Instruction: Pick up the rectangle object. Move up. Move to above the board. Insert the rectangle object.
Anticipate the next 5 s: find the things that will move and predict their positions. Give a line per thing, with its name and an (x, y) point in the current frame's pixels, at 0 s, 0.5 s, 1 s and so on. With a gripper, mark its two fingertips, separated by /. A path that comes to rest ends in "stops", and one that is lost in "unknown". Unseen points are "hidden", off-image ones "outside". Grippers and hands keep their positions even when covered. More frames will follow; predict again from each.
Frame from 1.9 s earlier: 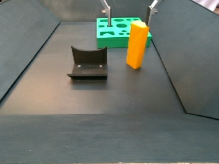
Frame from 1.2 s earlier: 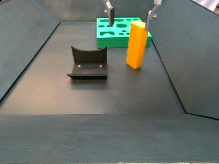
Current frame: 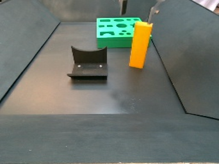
orange rectangular block: (141, 45) (141, 45) (141, 45) (141, 45) (141, 45) (140, 44) (140, 44) (140, 43) (138, 34) (137, 23) (134, 15)
gripper: (124, 15)/(147, 23) (132, 11)/(159, 17) (132, 13)/(161, 18) (126, 27)/(153, 31) (128, 32)/(153, 37) (136, 35)/(147, 37) (136, 34)/(148, 36) (134, 33)/(146, 35) (135, 24)/(147, 26) (134, 9)/(147, 11) outside

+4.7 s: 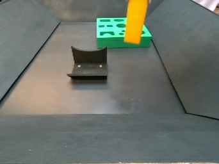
orange rectangular block: (136, 19) (133, 12) (130, 5) hidden hidden hidden (109, 6) (104, 7) (104, 7) (104, 8) (103, 9)
gripper: outside/(145, 2) outside outside outside outside outside outside outside outside outside outside

